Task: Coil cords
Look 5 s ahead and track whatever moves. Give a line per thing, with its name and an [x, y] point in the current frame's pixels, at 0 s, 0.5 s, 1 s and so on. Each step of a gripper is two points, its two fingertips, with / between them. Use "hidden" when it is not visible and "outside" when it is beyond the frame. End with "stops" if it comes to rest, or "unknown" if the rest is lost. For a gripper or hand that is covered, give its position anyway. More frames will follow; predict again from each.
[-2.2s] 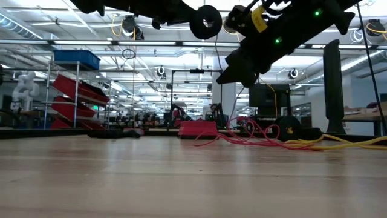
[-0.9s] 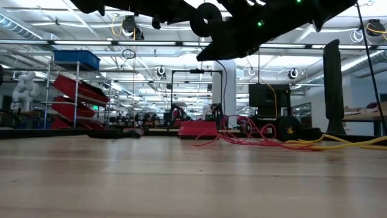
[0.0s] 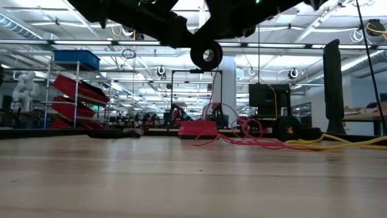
black spool: [206, 55] [206, 52] [209, 34] [205, 14] [206, 9] [207, 4] [207, 4] [207, 4] [207, 5] stops
robot's left gripper: [203, 44]/[203, 44] [203, 43]/[203, 43] [205, 24]/[205, 24] [199, 4]/[199, 4] [200, 2]/[200, 2] outside outside outside outside outside outside
robot's right gripper: [196, 39]/[196, 39] [223, 42]/[223, 42] [231, 51]/[231, 51] [229, 49]/[230, 48] [223, 58]/[227, 58] [215, 66]/[219, 66] [214, 65]/[217, 65] [210, 65]/[211, 65] [202, 70]/[202, 70] [206, 74]/[209, 74] [207, 74]/[208, 74]

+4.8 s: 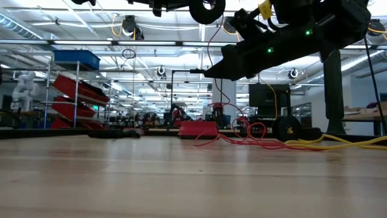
black spool: [207, 7] [207, 9] [206, 11] [206, 24] [203, 43] [198, 57] [200, 54] [205, 42] [210, 21] [212, 17] [212, 16]
robot's left gripper: outside outside [201, 1]/[201, 1] [205, 18]/[205, 18] [199, 39]/[199, 39] [196, 47]/[196, 47] [199, 42]/[199, 42] [202, 30]/[202, 30] [206, 12]/[206, 12] [206, 9]/[206, 9] [206, 8]/[206, 8]
robot's right gripper: [207, 74]/[208, 74] [207, 73]/[208, 73] [208, 74]/[208, 74] [192, 52]/[192, 52] [190, 44]/[190, 44] [199, 41]/[199, 41] [218, 60]/[218, 60] [222, 69]/[222, 69] [221, 72]/[222, 71] [224, 79]/[227, 79] [223, 76]/[225, 77]

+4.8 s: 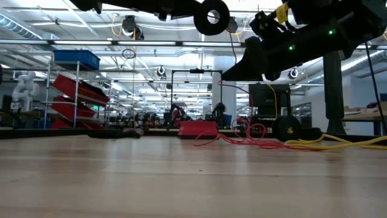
black spool: [212, 16] [212, 16] [211, 21] [210, 26] [208, 33] [204, 40] [203, 42] stops
red cord: [246, 125] [246, 125] [241, 126] [235, 127] stops
robot's left gripper: [206, 8]/[206, 8] [206, 8]/[206, 8] [206, 6]/[206, 6] [204, 12]/[204, 12] [204, 22]/[204, 22] [200, 30]/[200, 30] [198, 33]/[198, 33] stops
robot's right gripper: [223, 77]/[225, 78] [223, 78]/[225, 79] [217, 87]/[217, 87] [192, 76]/[192, 76] [188, 73]/[188, 73] [191, 84]/[194, 84] [189, 83]/[193, 82] [203, 85]/[206, 83] [206, 87]/[210, 85] [203, 95]/[206, 93] [202, 100]/[204, 99]

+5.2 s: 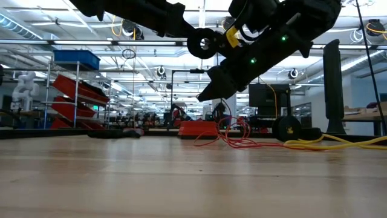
black spool: [203, 43] [203, 43] [205, 46] [207, 58] [205, 63] [208, 64] [208, 68] [210, 64] [215, 55] [215, 46] [214, 38]
red cord: [236, 128] [235, 128] [234, 127] [231, 126] [231, 125] [231, 123] [233, 119] [235, 117] [237, 115] [239, 114] [241, 114]
robot's left gripper: [199, 34]/[199, 34] [199, 34]/[199, 34] [202, 35]/[202, 35] [205, 49]/[205, 49] [201, 55]/[201, 55] [205, 56]/[205, 56] [205, 59]/[205, 59] [206, 59]/[206, 59] [211, 48]/[211, 48] [214, 38]/[214, 38] [213, 23]/[213, 23]
robot's right gripper: [201, 98]/[203, 97] [201, 98]/[202, 97] [196, 88]/[196, 88] [193, 81]/[193, 81] [197, 76]/[197, 76] [199, 64]/[199, 64] [210, 47]/[210, 47] [221, 43]/[221, 43] [224, 44]/[224, 44] [231, 39]/[231, 39] [232, 31]/[232, 31]

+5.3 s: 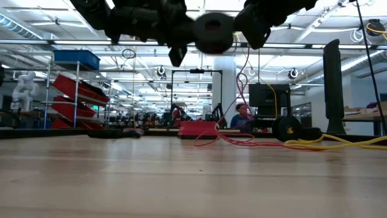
black spool: [213, 33] [208, 58] [207, 44] [199, 52] [189, 67] [178, 58] [186, 65] [184, 74] [179, 81] [178, 82] [184, 74]
red cord: [242, 113] [248, 111] [249, 113] [247, 124] [242, 129] [236, 130] [229, 132] [224, 131] [219, 131] [218, 131] [224, 132]
robot's left gripper: [211, 31]/[211, 31] [206, 54]/[206, 54] [204, 42]/[204, 42] [197, 45]/[197, 45] [187, 63]/[187, 63] [175, 51]/[175, 51] [181, 59]/[181, 59] [180, 69]/[180, 69] [177, 74]/[177, 74] [179, 75]/[179, 75] [184, 66]/[184, 66]
robot's right gripper: [232, 28]/[232, 28] [245, 22]/[245, 22] [250, 26]/[250, 26] [239, 59]/[239, 59] [220, 72]/[220, 72] [205, 98]/[205, 98] [172, 98]/[172, 98] [163, 84]/[163, 84] [170, 80]/[170, 80] [191, 77]/[191, 77] [196, 88]/[196, 88]

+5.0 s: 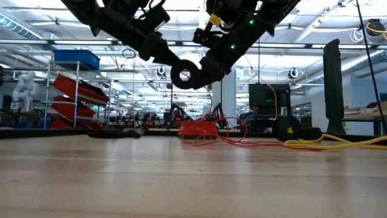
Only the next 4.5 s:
black spool: [184, 74] [189, 62] [194, 45] [195, 40] [192, 45] [190, 62] [190, 57] [185, 55] [178, 54] [173, 53]
robot's left gripper: [184, 66]/[184, 66] [187, 56]/[187, 56] [191, 41]/[191, 41] [191, 36]/[191, 36] [187, 41]/[187, 41] [194, 60]/[194, 60] [190, 52]/[190, 52] [176, 50]/[176, 50] [171, 46]/[171, 46] [171, 46]/[171, 46]
robot's right gripper: [196, 88]/[196, 88] [201, 102]/[202, 101] [202, 99]/[203, 98] [197, 88]/[199, 88] [190, 88]/[190, 88] [183, 83]/[183, 83] [187, 97]/[188, 96] [193, 104]/[197, 101] [204, 107]/[207, 104] [197, 114]/[200, 112]

